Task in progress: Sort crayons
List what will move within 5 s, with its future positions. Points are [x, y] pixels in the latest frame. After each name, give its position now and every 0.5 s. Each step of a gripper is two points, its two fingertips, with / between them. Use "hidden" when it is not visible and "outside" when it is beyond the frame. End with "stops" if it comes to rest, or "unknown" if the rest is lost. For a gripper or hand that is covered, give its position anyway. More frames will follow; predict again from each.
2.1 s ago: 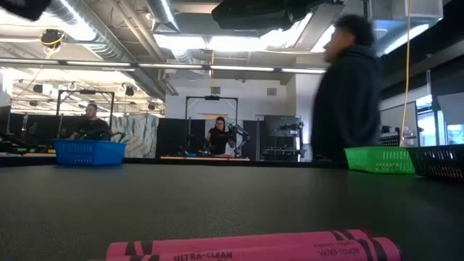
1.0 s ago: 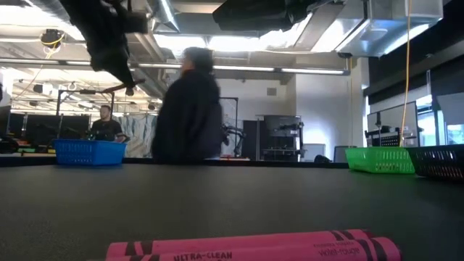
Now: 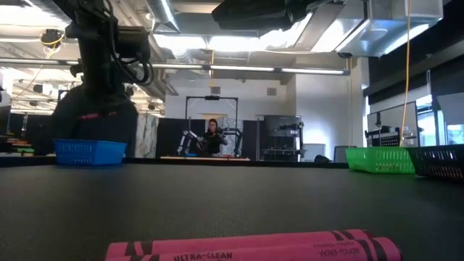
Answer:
pink crayon: hidden hidden hidden hidden hidden hidden hidden hidden [116, 75] [125, 83] [107, 109]
pink crayon: [243, 245] [243, 245] [243, 245] [243, 245] [243, 245] [243, 245] [253, 246] stops
pink Crayola crayon: [261, 255] [261, 255] [261, 255] [261, 255] [261, 255] [261, 255] [273, 257] stops
left gripper: [100, 117]/[105, 116] [104, 125]/[111, 124] [91, 135]/[101, 134] [18, 154]/[35, 151] outside outside outside outside [109, 80]/[115, 77] [117, 90]/[123, 88] [97, 116]/[102, 114]
right gripper: [212, 15]/[220, 26] [206, 12]/[214, 24] [201, 9]/[209, 20] [201, 8]/[204, 10] [197, 1]/[202, 2] [197, 1]/[202, 2] [202, 1]/[205, 4] stops

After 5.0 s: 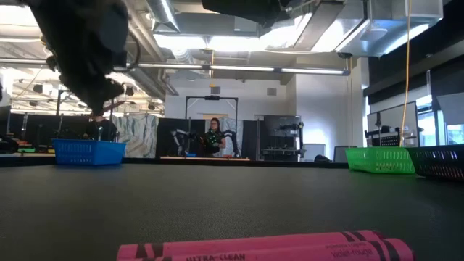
pink crayon: [107, 109] [97, 118] [90, 133] hidden hidden hidden hidden hidden hidden hidden hidden
left gripper: [97, 115]/[102, 114] [95, 120]/[100, 119] [88, 122]/[106, 120] [99, 122]/[106, 118] [103, 119]/[108, 116] [82, 85]/[90, 80] [86, 50]/[93, 45] [102, 51]/[106, 47] [108, 53]/[112, 49] [110, 53]/[115, 49] [113, 52]/[117, 48]
right gripper: [202, 5]/[205, 7] [202, 4]/[205, 6] [202, 4]/[205, 7] [204, 7]/[207, 10] [213, 16]/[218, 21] [215, 15]/[224, 30] [237, 15]/[244, 37] [304, 54]/[308, 68] [367, 105]/[377, 102] outside outside

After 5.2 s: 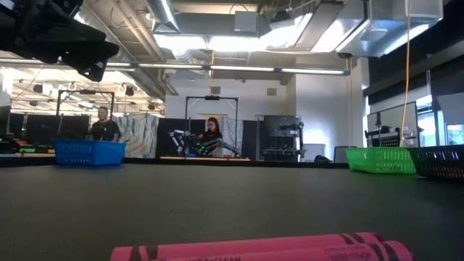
pink crayon: [249, 248] [249, 248] [249, 248] [249, 248] [249, 248] [249, 248] [249, 248] [250, 248] [251, 248] [248, 247] [237, 239]
right gripper: outside outside [448, 82]/[451, 90] outside outside outside [315, 57]/[320, 62] [304, 107]/[330, 121] [293, 157]/[340, 179] [285, 202]/[345, 229] [292, 215]/[323, 236]

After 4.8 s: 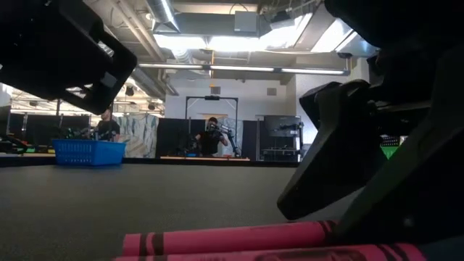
pink crayon: [238, 240] [234, 225] [228, 194] [233, 137] [290, 177] [354, 174] [378, 173] [382, 173] [383, 173] [382, 173] [376, 173]
pink Crayola crayon: [268, 260] [268, 260] [268, 260] [268, 260] [268, 260] [268, 260] [268, 260] [268, 259] [261, 258] [248, 257] [255, 259]
left gripper: outside outside outside outside [120, 60]/[125, 55] [128, 93]/[133, 89] stops
right gripper: [286, 215]/[335, 239] [290, 208]/[308, 226] [276, 191]/[283, 203] [241, 102]/[247, 110] [254, 94]/[259, 100] [324, 126]/[328, 128] [372, 167]/[377, 167] [372, 172]/[378, 173] [372, 174]/[378, 175] [371, 173]/[378, 175] [366, 174]/[373, 174]

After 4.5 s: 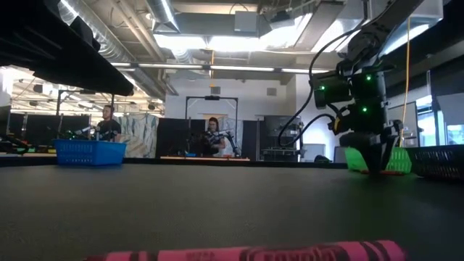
pink crayon: [382, 173] [376, 173] [372, 173] [372, 173] [372, 173] [369, 169] [325, 134] [278, 97] [257, 60] [238, 25] [235, 3]
pink Crayola crayon: [248, 257] [255, 259] [261, 260] [261, 260] [262, 260] [265, 257] stops
left gripper: [128, 94]/[133, 89] [128, 94]/[133, 89] [128, 94]/[133, 89] [129, 94]/[134, 89] [131, 94]/[136, 89] [133, 94]/[138, 89] [139, 90]/[144, 85] [144, 87]/[149, 82] [142, 86]/[147, 81] [144, 70]/[150, 65] [158, 12]/[165, 6]
right gripper: [371, 173]/[378, 175] [366, 174]/[373, 174] [361, 175]/[369, 173] [360, 175]/[369, 173] [358, 175]/[367, 173] [355, 169]/[360, 168] [311, 128]/[315, 130] [266, 83]/[269, 89] [246, 41]/[250, 47] [230, 7]/[234, 13] outside

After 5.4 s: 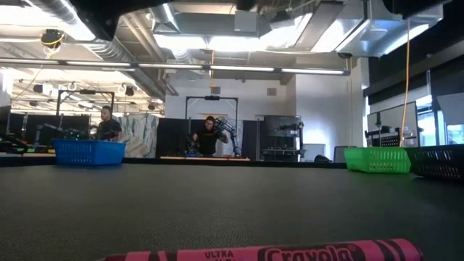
pink crayon: hidden hidden hidden [112, 29] [117, 91] [115, 105] [110, 109] [99, 123] [94, 135] hidden hidden
left gripper: outside outside outside [112, 48]/[123, 51] [116, 110]/[123, 106] [112, 120]/[117, 117] [107, 119]/[112, 117] [97, 121]/[107, 119] [101, 118]/[116, 117] [124, 104]/[133, 102] [142, 93]/[147, 90]

